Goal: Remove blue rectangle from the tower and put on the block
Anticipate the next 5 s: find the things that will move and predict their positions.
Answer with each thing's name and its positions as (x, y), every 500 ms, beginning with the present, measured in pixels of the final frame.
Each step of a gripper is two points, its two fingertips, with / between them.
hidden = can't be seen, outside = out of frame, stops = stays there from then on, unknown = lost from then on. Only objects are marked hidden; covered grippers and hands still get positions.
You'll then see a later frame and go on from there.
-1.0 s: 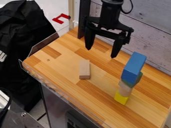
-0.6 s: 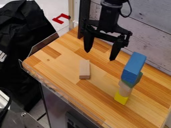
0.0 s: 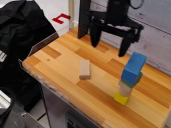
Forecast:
blue rectangular block: (134, 68) (134, 68) (134, 68) (134, 68) (134, 68) (133, 68) (130, 62) (115, 54) (96, 55) (89, 60) (87, 62)
black robot gripper: (94, 47)/(121, 56) (107, 48)/(134, 61) (119, 53)/(147, 67) (122, 58)/(149, 73) (123, 64)/(147, 77) (122, 68)/(142, 77) (119, 63)/(137, 70) (106, 56)/(123, 61) (88, 58)/(104, 61) (80, 63)/(96, 65) (79, 65)/(94, 66)

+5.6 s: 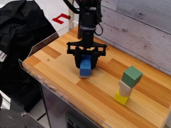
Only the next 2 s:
black robot gripper: (78, 68)/(93, 69) (75, 63)/(93, 64) (77, 51)/(100, 54) (86, 45)/(110, 51) (92, 45)/(117, 53)

